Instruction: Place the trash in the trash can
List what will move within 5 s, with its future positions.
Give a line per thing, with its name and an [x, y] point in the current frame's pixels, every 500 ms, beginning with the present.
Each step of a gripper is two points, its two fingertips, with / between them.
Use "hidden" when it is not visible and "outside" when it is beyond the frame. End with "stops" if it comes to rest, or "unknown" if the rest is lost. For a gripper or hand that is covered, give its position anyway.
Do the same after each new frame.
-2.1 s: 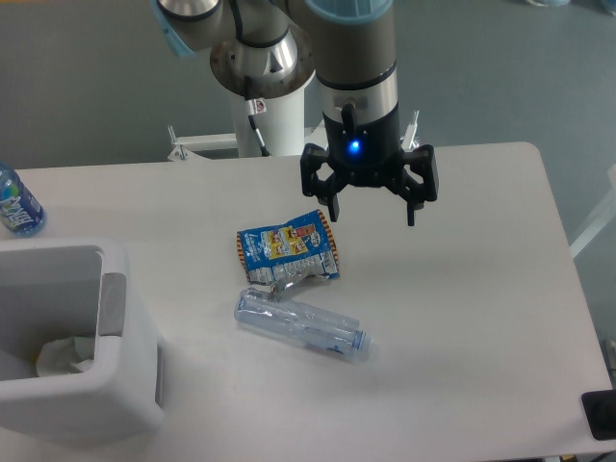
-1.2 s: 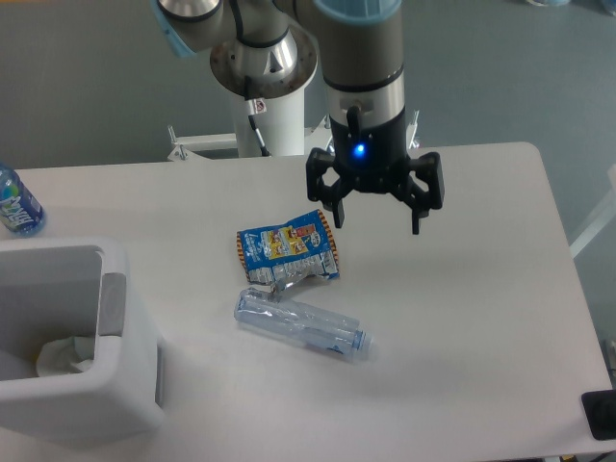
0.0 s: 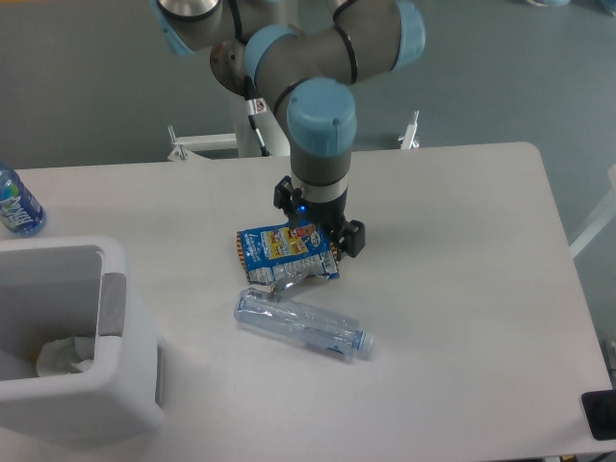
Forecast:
blue snack wrapper: [288, 251] [288, 251] [288, 251] [291, 253] [298, 256] [304, 260] [322, 259] [288, 250] [175, 238] [61, 225] [23, 244]
gripper: [339, 254]/[297, 224] [333, 275]/[295, 245] [321, 284]/[286, 253] [314, 288]/[286, 263] [308, 278]/[308, 278] [314, 269]/[314, 269] [316, 240]/[316, 240] [317, 215]/[317, 215] [165, 158]/[165, 158] outside outside

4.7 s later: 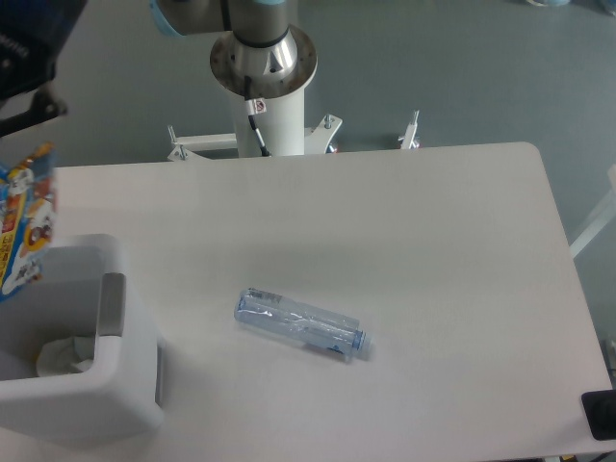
blue snack wrapper: [23, 221] [24, 256] [28, 294] [47, 337] [59, 349] stops
gripper: outside outside outside [45, 293]/outside [119, 280]/[25, 255] [310, 281]/[235, 287] [398, 263]/[355, 293] [415, 305]/[389, 346] [408, 322]/[383, 362] [398, 325]/[373, 364] [385, 332]/[366, 362]

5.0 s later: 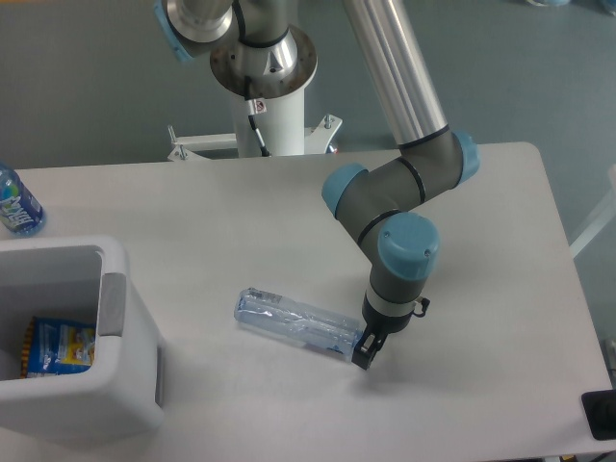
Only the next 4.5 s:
clear plastic bottle: [302, 324] [302, 324] [302, 321] [316, 311] [330, 300] [334, 282] [263, 263] [153, 257] [71, 277] [54, 309]
gripper: [385, 332]/[366, 362] [377, 338]/[365, 357] [374, 342]/[368, 352] [381, 341]/[377, 348] [406, 321]/[401, 328] [464, 288]/[455, 296] [345, 270]/[328, 274] [199, 272]/[179, 274] [78, 311]/[56, 311] [47, 349]/[24, 350]

